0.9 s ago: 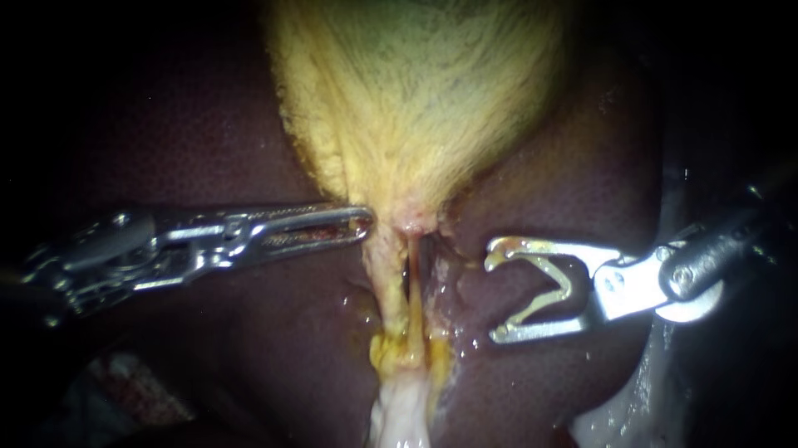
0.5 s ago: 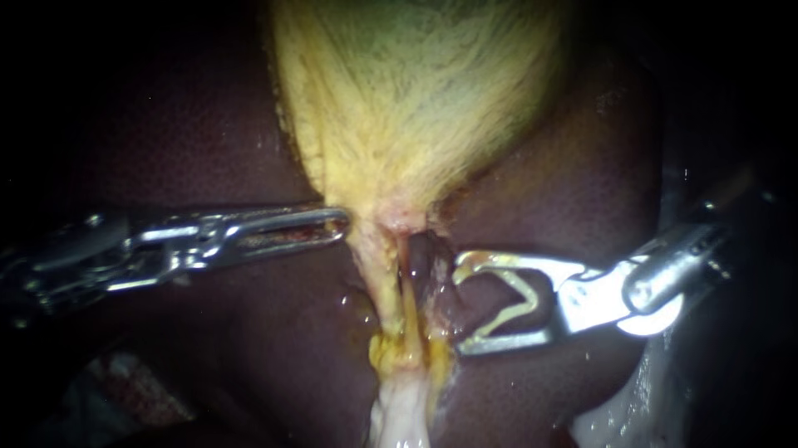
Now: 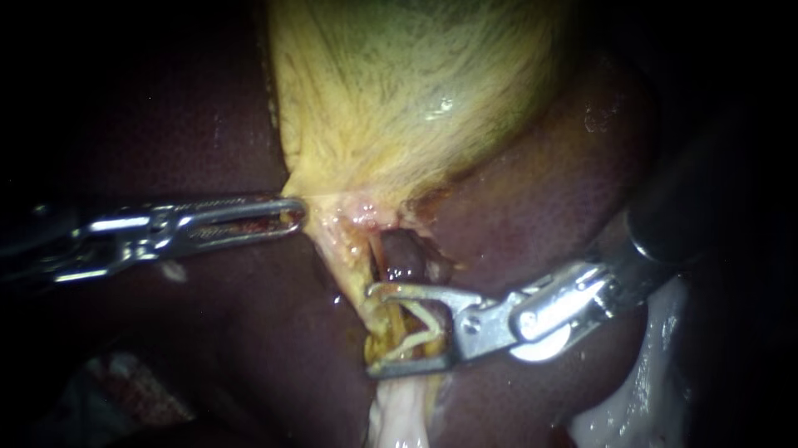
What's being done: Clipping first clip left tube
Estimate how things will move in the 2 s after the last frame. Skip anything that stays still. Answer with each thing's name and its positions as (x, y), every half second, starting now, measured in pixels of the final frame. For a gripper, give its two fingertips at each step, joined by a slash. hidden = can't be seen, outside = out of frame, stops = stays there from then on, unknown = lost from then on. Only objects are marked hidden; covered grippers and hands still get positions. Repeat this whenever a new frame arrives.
pale plastic surgical clip: (405, 326) (413, 302) (391, 322) (376, 335) (373, 339)
left gripper: (304, 212)/(302, 220) (307, 217)/(304, 225) (315, 210)/(312, 219) (322, 207)/(319, 215) (325, 207)/(323, 215)
right gripper: (369, 290)/(369, 372) (379, 270)/(383, 343) (358, 290)/(359, 362) (344, 314)/(344, 364) (343, 331)/(342, 350)

